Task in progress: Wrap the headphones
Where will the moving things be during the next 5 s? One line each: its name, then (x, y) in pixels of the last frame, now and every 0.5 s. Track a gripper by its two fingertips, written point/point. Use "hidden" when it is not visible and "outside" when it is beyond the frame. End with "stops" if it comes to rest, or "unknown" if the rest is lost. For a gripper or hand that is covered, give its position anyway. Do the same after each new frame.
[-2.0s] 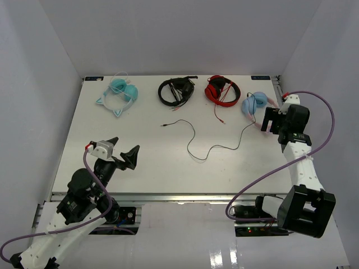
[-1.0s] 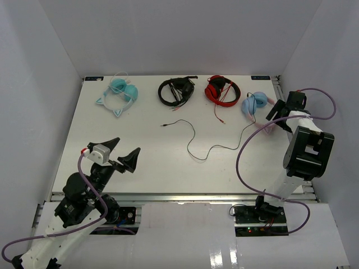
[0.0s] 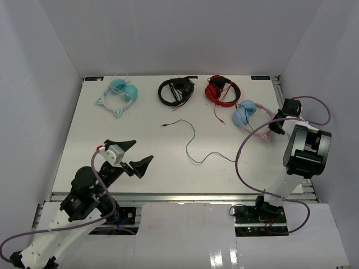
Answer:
pink and blue cat-ear headphones: (254, 119) (231, 129) (222, 121) (219, 116) (219, 115) (219, 116) (218, 119) (219, 121) (222, 133) (228, 156) (215, 139)
thin black headphone cable: (211, 140) (205, 151) (202, 147) (201, 147) (201, 148) (201, 148) (201, 149) (200, 149) (199, 150) (206, 150) (199, 145)
robot's left gripper: (137, 140)/(153, 155) (163, 153)/(172, 170) (190, 166)/(196, 185) (215, 146)/(224, 163) (209, 148)/(216, 165) (199, 150)/(206, 168) (214, 161)/(216, 179) (210, 170)/(210, 170) (189, 154)/(189, 154) (195, 133)/(195, 133) (202, 137)/(202, 137)
robot's right gripper: (271, 128)/(273, 129) (246, 124)/(248, 123) (239, 111)/(241, 111) (237, 111)/(238, 111) (236, 110)/(238, 110) (236, 111)/(237, 111) (232, 113)/(233, 112) (234, 113)/(235, 113) (237, 120)/(238, 119) (237, 138)/(238, 136) (232, 120)/(233, 119)

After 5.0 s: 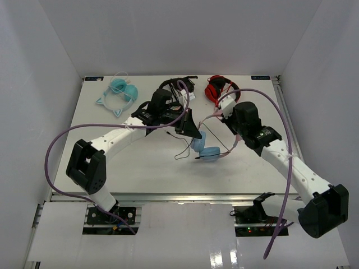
pink and blue cat-ear headphones: (215, 139) (214, 123) (210, 110) (210, 110) (212, 120) (218, 141) (219, 140) (210, 136) (204, 132) (199, 134) (198, 134)
thin black headphone cable: (199, 145) (197, 141) (209, 141) (210, 137) (206, 139) (208, 147) (211, 143) (208, 139) (203, 137) (197, 139) (196, 138)
robot's left gripper: (202, 137)/(202, 137) (214, 131)/(217, 131) (226, 160)/(230, 164) (209, 157)/(211, 160) (193, 151)/(193, 151) (185, 143)/(185, 143) (197, 133)/(197, 133) (201, 125)/(201, 125) (203, 118)/(203, 118) (198, 124)/(202, 122) (193, 119)/(203, 117)
robot's right gripper: (232, 120)/(233, 119) (230, 114)/(231, 114) (231, 105)/(232, 105) (231, 102)/(232, 102) (226, 109)/(227, 108) (230, 120)/(231, 119) (230, 119)/(231, 118) (226, 116)/(228, 115) (225, 121)/(227, 121) (217, 132)/(218, 132) (211, 126)/(225, 124)

